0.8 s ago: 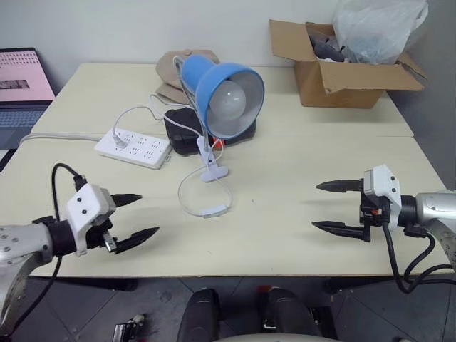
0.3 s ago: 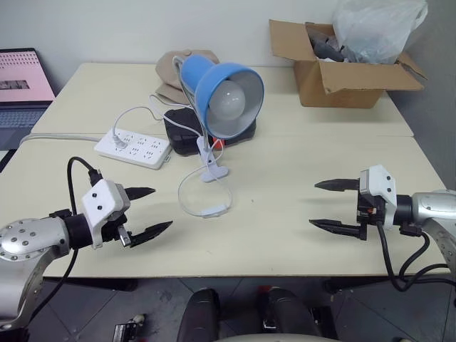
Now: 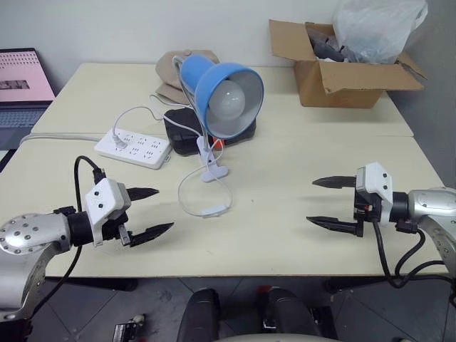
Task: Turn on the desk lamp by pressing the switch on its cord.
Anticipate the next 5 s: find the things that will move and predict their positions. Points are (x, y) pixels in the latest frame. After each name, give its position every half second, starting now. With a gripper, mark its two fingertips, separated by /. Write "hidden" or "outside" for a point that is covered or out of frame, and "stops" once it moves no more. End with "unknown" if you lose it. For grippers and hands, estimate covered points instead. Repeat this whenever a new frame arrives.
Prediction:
white inline cord switch: (214, 212) (214, 212) (215, 211) (216, 210) (232, 204) (253, 194) stops
left gripper: (160, 192)/(175, 223) (192, 194)/(195, 229) (201, 200)/(204, 225) (211, 206)/(213, 220) (229, 201)/(230, 210) (249, 191)/(251, 200) stops
right gripper: (312, 182)/(306, 217) (302, 190)/(296, 225) (300, 193)/(294, 228) (299, 195)/(292, 232) (286, 186)/(279, 223) (262, 175)/(256, 212) (256, 177)/(251, 210) (256, 184)/(253, 204) (258, 186)/(256, 200) (271, 174)/(266, 202) (287, 176)/(278, 212)

